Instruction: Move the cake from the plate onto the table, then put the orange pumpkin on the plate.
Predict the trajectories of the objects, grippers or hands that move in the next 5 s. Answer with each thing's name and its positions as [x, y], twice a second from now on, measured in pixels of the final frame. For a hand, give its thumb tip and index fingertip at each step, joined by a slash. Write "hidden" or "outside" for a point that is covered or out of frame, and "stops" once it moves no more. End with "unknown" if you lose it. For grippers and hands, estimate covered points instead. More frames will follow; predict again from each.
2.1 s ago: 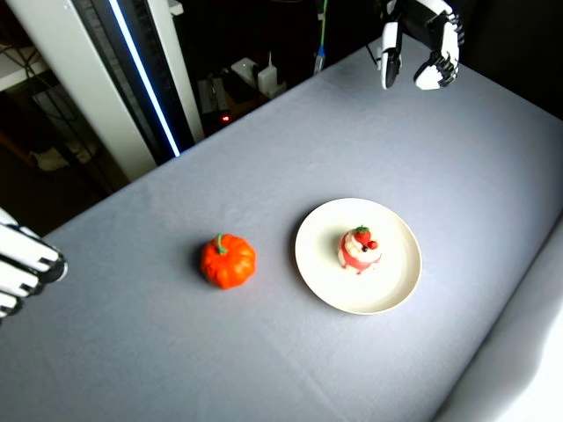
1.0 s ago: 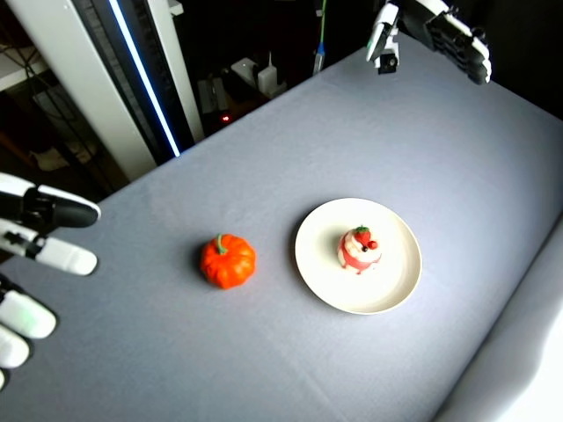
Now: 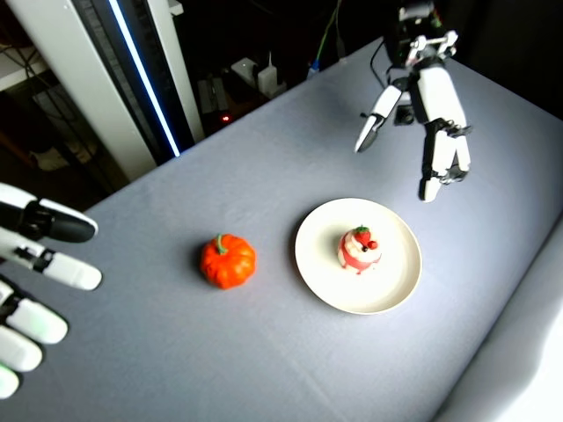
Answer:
small strawberry cake: [359, 251] [359, 251] [359, 251] [359, 251] [359, 251] [359, 251] [359, 251] [359, 251] [368, 245] [387, 218] [413, 176]
left robot hand: [95, 230]/[99, 280] [99, 229]/[114, 280] [121, 215]/[153, 262] [124, 208]/[157, 265] [129, 200]/[163, 264] [133, 195]/[170, 263] [136, 188]/[174, 260] [139, 186]/[179, 257] [139, 187]/[181, 257] [140, 188]/[182, 258] [141, 187]/[185, 260]
right robot hand: [357, 151]/[426, 200] [399, 143]/[472, 197] [407, 170]/[465, 226] [370, 193]/[428, 261] [344, 208]/[393, 280] [335, 220]/[376, 288] [336, 227]/[370, 291] [335, 239]/[362, 298] [342, 242]/[361, 279] [362, 226]/[381, 251] [385, 193]/[408, 208]

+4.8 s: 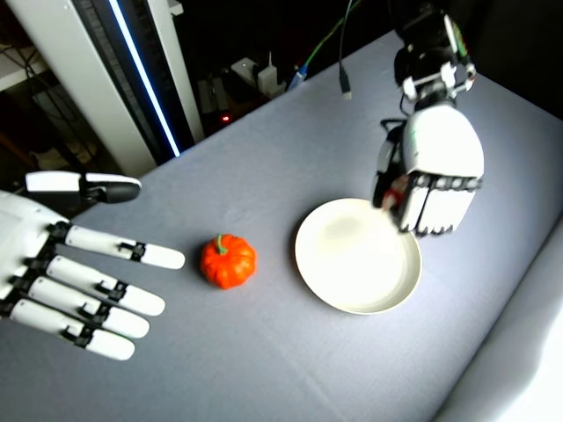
small strawberry cake: [404, 193] [427, 152] [422, 142] [416, 144] [410, 145] [406, 146] stops
left robot hand: [141, 188]/[184, 261] [142, 186]/[186, 259] [143, 186]/[188, 258] [144, 185]/[188, 258] [144, 185]/[188, 258] [144, 185]/[188, 258] [143, 185]/[187, 258] [143, 189]/[187, 263] [155, 189]/[210, 256] [193, 197]/[264, 248] [206, 209]/[272, 253]
right robot hand: [376, 207]/[400, 225] [398, 173]/[419, 182] [393, 159]/[413, 171] [387, 153]/[409, 176] [380, 147]/[406, 181] [376, 139]/[411, 181] [382, 121]/[449, 159] [417, 58]/[515, 72] [430, 13]/[511, 8] [430, 20]/[519, 1] [431, 22]/[521, 4]

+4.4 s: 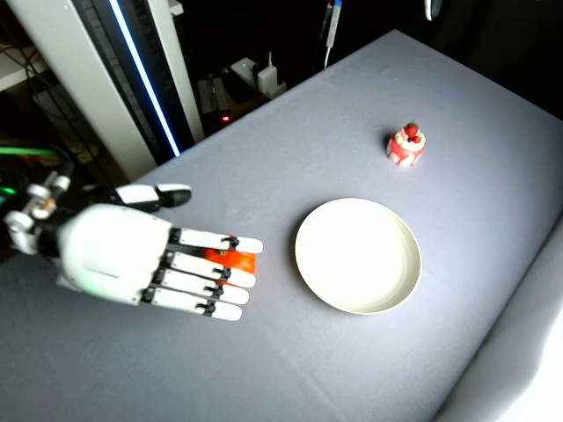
orange pumpkin: [228, 261] [228, 261] [228, 261] [228, 261] hidden hidden hidden [322, 248] [334, 235] [337, 239] [337, 247]
left robot hand: [191, 194]/[262, 247] [204, 206]/[270, 252] [217, 218]/[278, 258] [229, 227]/[284, 260] [238, 225]/[282, 251] [247, 222]/[280, 243] [283, 217]/[316, 235] [327, 220]/[356, 236] [349, 208]/[377, 222] [352, 211]/[380, 226] [352, 220]/[381, 235]
right robot hand: [430, 19]/[519, 0] [430, 21]/[521, 3] [431, 23]/[522, 7] [431, 25]/[524, 10] [428, 25]/[526, 10] [426, 26]/[527, 10] [423, 30]/[524, 14] [422, 34]/[520, 20] [424, 34]/[518, 23] stops

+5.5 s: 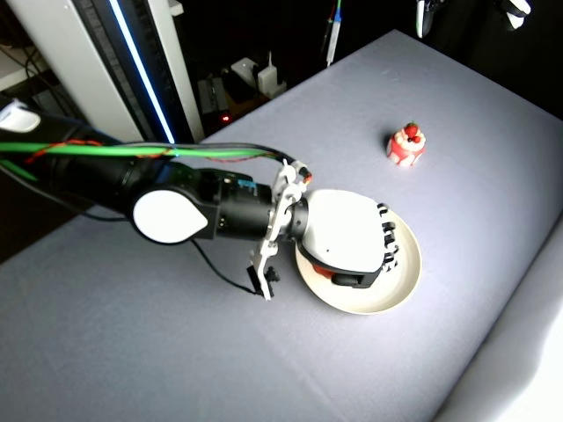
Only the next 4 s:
orange pumpkin: [338, 255] [347, 228] [346, 234] [353, 275] [355, 287] stops
left robot hand: [352, 228]/[381, 244] [361, 202]/[390, 215] [360, 208]/[388, 220] [368, 218]/[398, 234] [373, 214]/[410, 226] [363, 189]/[402, 197] [344, 180]/[392, 195] [286, 202]/[345, 220] [233, 251]/[291, 292]
right robot hand: [421, 37]/[514, 28] [419, 38]/[512, 30] [419, 39]/[510, 32] [420, 39]/[510, 32] [419, 38]/[509, 32] [417, 40]/[506, 34] [414, 41]/[501, 37] [410, 41]/[499, 36] [412, 44]/[504, 33]

